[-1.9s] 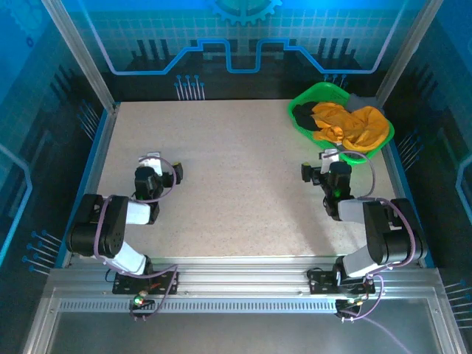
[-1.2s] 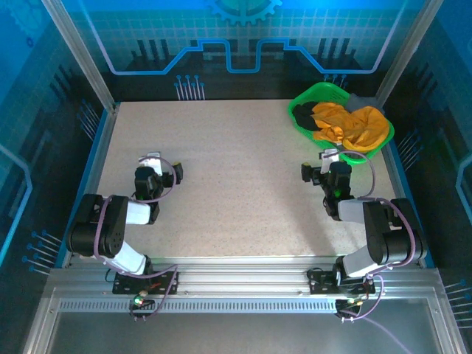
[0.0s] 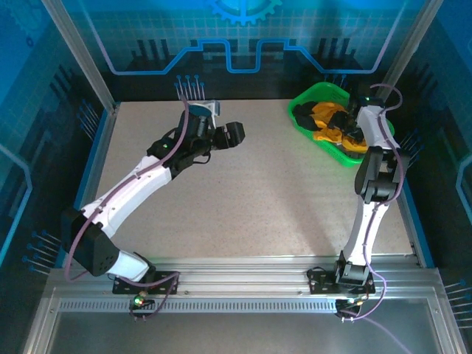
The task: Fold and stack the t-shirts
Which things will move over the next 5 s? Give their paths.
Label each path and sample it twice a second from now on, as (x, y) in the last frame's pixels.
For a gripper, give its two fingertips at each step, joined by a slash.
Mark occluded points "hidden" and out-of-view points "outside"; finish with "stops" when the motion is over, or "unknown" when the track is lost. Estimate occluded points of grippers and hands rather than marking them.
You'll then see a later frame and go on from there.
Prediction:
orange t-shirt: (350, 128) (347, 118) (324, 98) (263, 116) (221, 177) (221, 177) (221, 177) (221, 177) (220, 176) (230, 152) (269, 91)
robot's left gripper: (221, 134)/(241, 130) (223, 139)/(235, 136) (219, 139)/(231, 137) (185, 137)/(201, 132) (183, 174)/(196, 168) (209, 177)/(220, 169) (228, 175)/(234, 170) (221, 177)/(234, 171) (225, 167)/(225, 167) (222, 116)/(222, 116) (220, 31)/(220, 31)
robot's right gripper: (333, 129)/(351, 138) (347, 130)/(347, 130) (349, 78)/(349, 79) (249, 105)/(261, 104) (257, 157)/(273, 157) (257, 178)/(270, 180) (262, 174)/(262, 174) (260, 165)/(268, 167) (264, 170)/(264, 170) (278, 102)/(278, 102) (307, 39)/(307, 39)

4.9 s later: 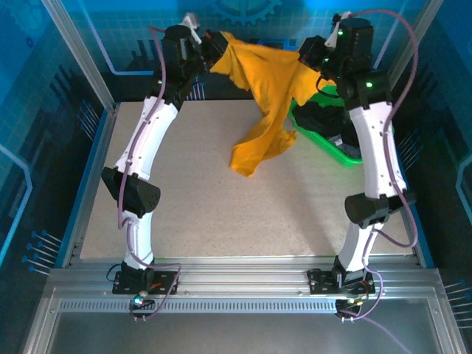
orange t-shirt: (271, 90) (260, 93) (230, 128) (213, 150) (212, 150) (212, 150) (212, 150) (212, 150) (210, 148) (206, 155) (204, 158)
robot's left gripper: (224, 39)/(224, 38) (209, 38)/(209, 38) (181, 68)/(182, 68) (154, 142)/(166, 131) (172, 189)/(184, 182) (193, 195)/(205, 194) (191, 199)/(200, 199) (190, 186)/(190, 186) (134, 182)/(134, 182) (133, 204)/(133, 203) (134, 204)/(135, 204)
robot's right gripper: (303, 47)/(303, 47) (303, 42)/(303, 42) (213, 143)/(213, 143) (220, 174)/(230, 174) (264, 156)/(273, 159) (267, 156)/(277, 159) (268, 158)/(277, 161) (270, 159)/(278, 163) (279, 157)/(287, 160) (273, 156)/(282, 158) (275, 157)/(285, 160)

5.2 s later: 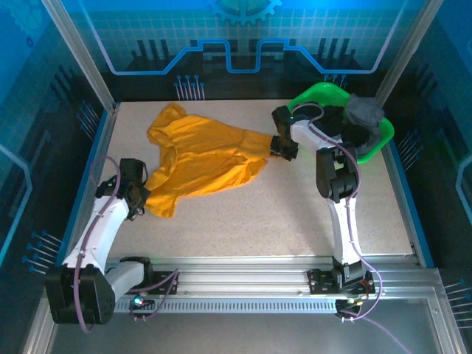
orange t-shirt: (204, 158) (206, 158) (226, 161) (225, 162) (213, 163) (213, 164) (217, 158) (228, 149) (241, 141) (233, 132) (229, 129)
green plastic basket: (341, 123) (341, 123) (341, 123) (341, 123) (341, 123) (341, 123) (341, 123) (346, 123) (355, 123) stops
robot's left gripper: (134, 204)/(135, 204) (134, 203)/(135, 202) (130, 202)/(130, 202) (117, 190)/(118, 190) (122, 188)/(123, 188) (127, 190)/(127, 190) (136, 190)/(136, 190) (169, 185)/(169, 185) (171, 175)/(171, 175) (138, 123)/(139, 122) (84, 77)/(84, 77)
robot's right gripper: (276, 156)/(283, 158) (282, 150)/(282, 150) (297, 124)/(297, 124) (255, 111)/(257, 112) (264, 145)/(277, 150) (263, 176)/(278, 176) (274, 165)/(274, 165) (293, 128)/(293, 128) (296, 128)/(296, 128) (296, 80)/(296, 80) (326, 73)/(326, 73)

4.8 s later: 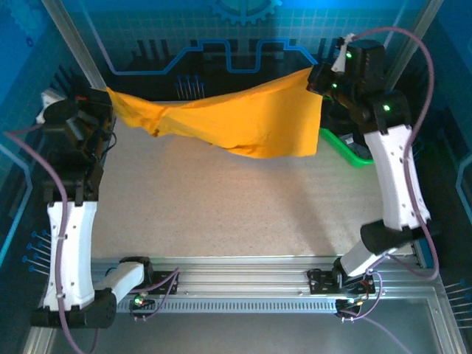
orange t-shirt: (240, 122) (214, 139) (205, 107) (213, 122) (223, 143) (222, 147) (218, 156) (214, 165) (214, 166) stops
robot's left gripper: (101, 92)/(101, 91) (99, 71)/(99, 70) (109, 61)/(109, 61) (84, 68)/(84, 68) (149, 205)/(148, 192) (156, 188)/(157, 181) (159, 183)/(160, 177) (154, 212)/(155, 205) (147, 209)/(152, 196) (161, 254)/(169, 240) (166, 249)/(166, 249)
robot's right gripper: (313, 73)/(313, 73) (304, 65)/(304, 65) (283, 41)/(283, 41) (325, 33)/(325, 33) (298, 166)/(311, 173) (282, 160)/(289, 163) (282, 167)/(289, 170) (290, 189)/(298, 191) (294, 180)/(305, 184) (301, 187)/(315, 194) (308, 193)/(320, 201)

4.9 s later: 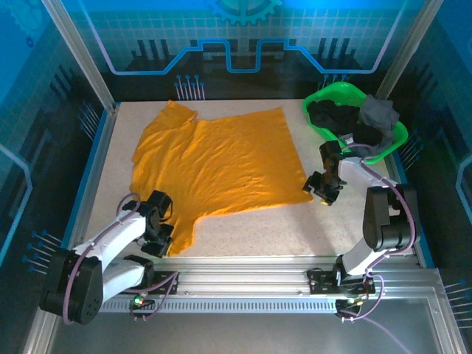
orange t-shirt: (213, 169) (213, 169) (213, 169) (213, 160) (213, 155) (212, 153) (212, 153) (212, 153) (212, 153) (216, 163) (221, 176)
robot's left gripper: (166, 250)/(167, 250) (165, 243)/(165, 242) (164, 218)/(164, 218) (161, 173)/(161, 172) (159, 150)/(159, 149) (156, 150)/(156, 150) (151, 156)/(151, 155) (143, 168)/(149, 156) (149, 191)/(151, 185) (154, 193)/(157, 187) (148, 215)/(155, 203)
robot's right gripper: (307, 193)/(320, 201) (308, 201)/(317, 207) (310, 195)/(310, 195) (302, 164)/(302, 164) (296, 150)/(296, 150) (297, 152)/(298, 152) (298, 151)/(298, 151) (290, 147)/(301, 155) (289, 164)/(294, 167) (299, 176)/(304, 179) (304, 191)/(315, 196)

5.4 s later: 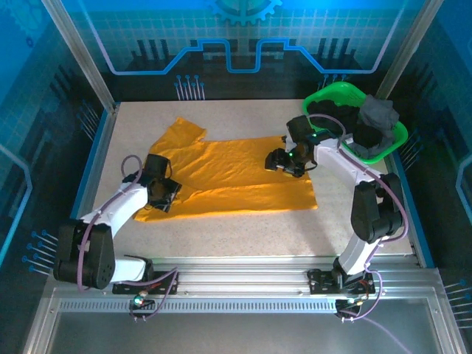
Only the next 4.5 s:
orange t-shirt: (221, 176) (221, 176) (221, 176) (221, 176) (221, 176) (221, 176) (221, 177) (218, 181) (212, 190) (212, 190)
robot's left gripper: (170, 203)/(177, 191) (179, 202)/(185, 192) (183, 196)/(183, 195) (187, 182)/(188, 181) (200, 170)/(202, 167) (184, 174)/(190, 167) (160, 206)/(164, 198) (154, 217)/(157, 208) (144, 219)/(147, 208) (158, 136)/(165, 127)
robot's right gripper: (268, 169)/(283, 173) (264, 168)/(278, 173) (267, 168)/(280, 173) (269, 168)/(282, 173) (270, 167)/(283, 173) (269, 168)/(282, 174) (280, 178)/(290, 183) (280, 203)/(291, 206) (273, 204)/(288, 208) (267, 144)/(280, 149)

